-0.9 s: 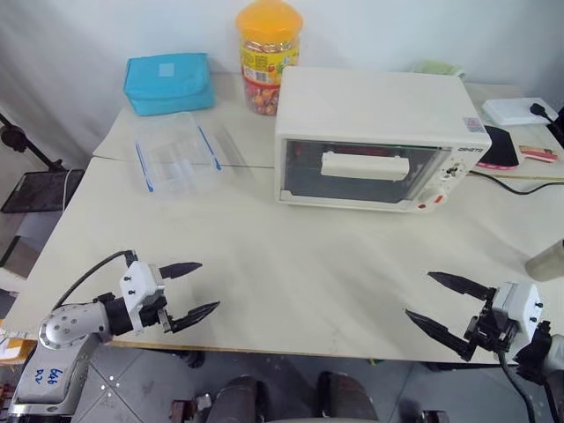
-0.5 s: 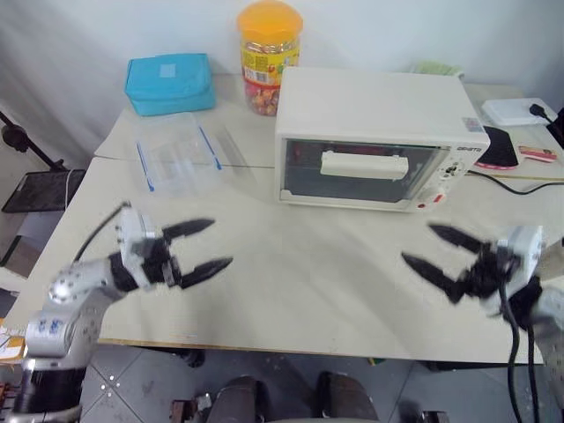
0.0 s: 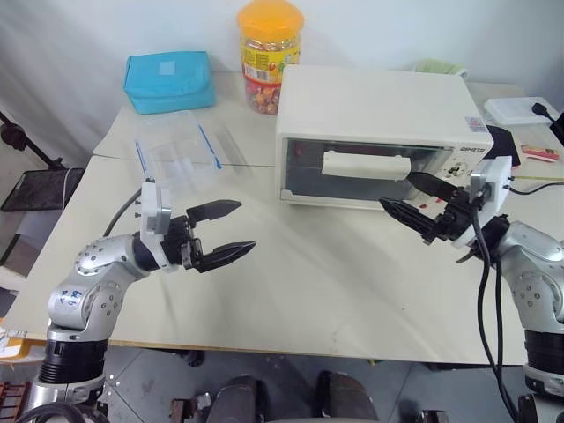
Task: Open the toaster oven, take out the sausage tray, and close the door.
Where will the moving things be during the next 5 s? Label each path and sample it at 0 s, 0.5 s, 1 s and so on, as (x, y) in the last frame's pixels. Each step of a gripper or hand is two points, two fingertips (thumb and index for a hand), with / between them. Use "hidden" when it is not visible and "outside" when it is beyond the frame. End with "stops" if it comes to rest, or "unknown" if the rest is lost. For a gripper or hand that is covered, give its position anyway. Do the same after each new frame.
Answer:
glass oven door with white handle: (357, 174) (360, 199) (358, 210) (355, 224) (345, 239) (340, 238) (336, 237) (334, 237) (335, 235) (336, 236) (340, 238)
metal baking tray: (345, 148) (345, 148) (347, 148) (350, 148) (344, 148) (338, 147) (333, 146) (331, 145) (334, 148) (337, 183) (336, 204)
thin red sausage: (299, 144) (299, 144) (300, 144) (303, 144) (298, 144) (292, 143) (287, 142) (285, 141) (286, 141) (286, 171) (309, 194)
thick red sausage: (361, 150) (361, 150) (363, 150) (366, 150) (360, 150) (354, 148) (348, 147) (348, 147) (351, 153) (356, 188) (356, 208)
left gripper: (242, 204)/(256, 243) (237, 200)/(255, 226) (296, 175)/(295, 182) (313, 201)/(313, 205) (307, 231)/(309, 236) (285, 224)/(292, 238) (263, 218)/(276, 239) (278, 184)/(292, 205) (295, 150)/(310, 170) (286, 159)/(298, 180) (258, 182)/(269, 194)
right gripper: (405, 175)/(379, 200) (390, 213)/(368, 251) (392, 231)/(371, 272) (429, 253)/(400, 290) (466, 224)/(425, 260) (410, 193)/(386, 214) (353, 161)/(348, 168) (339, 156)/(337, 160) (336, 162)/(335, 167) (338, 200)/(339, 205) (337, 221)/(339, 225)
human hand: outside outside outside outside outside outside (556, 123)/(546, 118) (557, 122)/(546, 118) (561, 122)/(549, 117) (561, 123)/(551, 119) (562, 129)/(557, 123)

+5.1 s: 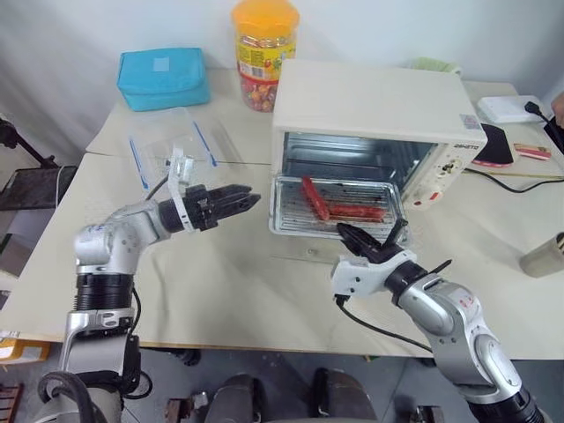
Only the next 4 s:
glass oven door with white handle: (341, 238) (342, 238) (343, 239) (343, 239) (340, 238) (341, 237) (346, 220) (354, 199) (362, 178)
metal baking tray: (336, 208) (319, 207) (298, 215) (277, 223) (230, 229) (182, 230) (205, 233) (262, 237) (320, 241)
thin red sausage: (315, 198) (299, 200) (270, 218) (241, 236) (199, 250) (162, 258) (180, 258) (228, 254) (275, 249)
thick red sausage: (356, 211) (339, 205) (319, 221) (298, 237) (256, 237) (214, 229) (228, 233) (277, 245) (325, 258)
left gripper: (252, 188)/(262, 197) (265, 209)/(264, 212) (247, 222)/(245, 226) (229, 235)/(228, 240) (192, 252)/(192, 256) (155, 262)/(158, 266) (175, 261)/(177, 264) (222, 253)/(223, 257) (270, 246)/(268, 250)
right gripper: (337, 224)/(338, 228) (323, 222)/(324, 226) (346, 229)/(343, 240) (369, 237)/(361, 254) (394, 250)/(391, 256) (398, 264)/(397, 268) (409, 264)/(405, 277) (434, 270)/(422, 299) (458, 276)/(440, 321)

